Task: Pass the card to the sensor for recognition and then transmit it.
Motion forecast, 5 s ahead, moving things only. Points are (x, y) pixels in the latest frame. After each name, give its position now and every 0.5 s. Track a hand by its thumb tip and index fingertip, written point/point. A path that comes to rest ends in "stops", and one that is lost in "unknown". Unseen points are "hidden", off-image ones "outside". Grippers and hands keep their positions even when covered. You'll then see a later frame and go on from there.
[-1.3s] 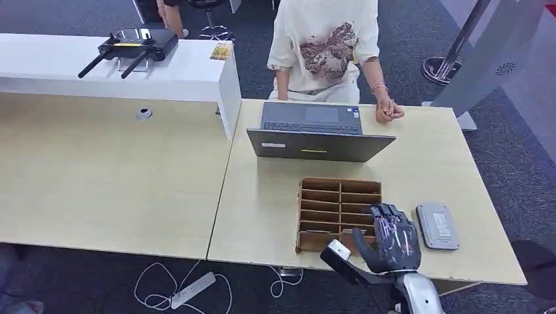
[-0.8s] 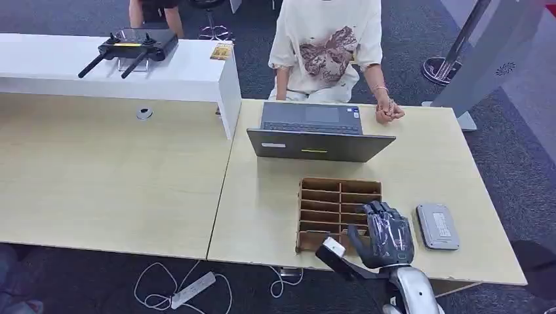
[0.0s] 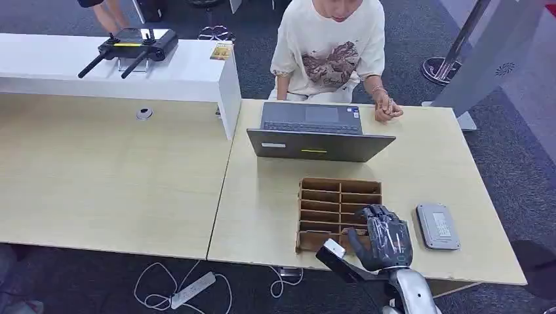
yellow printed card: (354, 232) (354, 232) (354, 232) (354, 232) (354, 232) (354, 232) (354, 232) (355, 230) (356, 226) (355, 213) (360, 173)
right robot hand: (351, 230)/(356, 213) (352, 231)/(357, 214) (352, 232)/(358, 215) (351, 233)/(359, 218) (352, 237)/(357, 221) (352, 237)/(356, 226) (353, 236)/(356, 228) (354, 232)/(358, 226) (354, 226)/(361, 219) (363, 217)/(369, 210) (367, 175)/(373, 168)

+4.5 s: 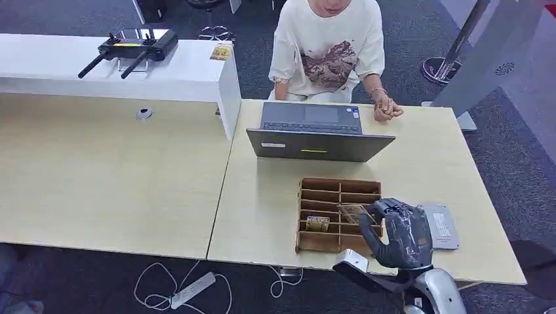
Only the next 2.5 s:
yellow printed card: (355, 213) (360, 173) (353, 114) (344, 71) (340, 62) (340, 66)
right robot hand: (363, 217)/(369, 210) (367, 175)/(373, 168) (358, 114)/(365, 105) (347, 69)/(353, 58) (340, 64)/(344, 45) (337, 75)/(339, 47)
human hand on the right: (387, 111)/(391, 114) (385, 110)/(390, 114) outside (330, 68)/(338, 73) (331, 70)/(341, 71) (333, 72)/(344, 69)

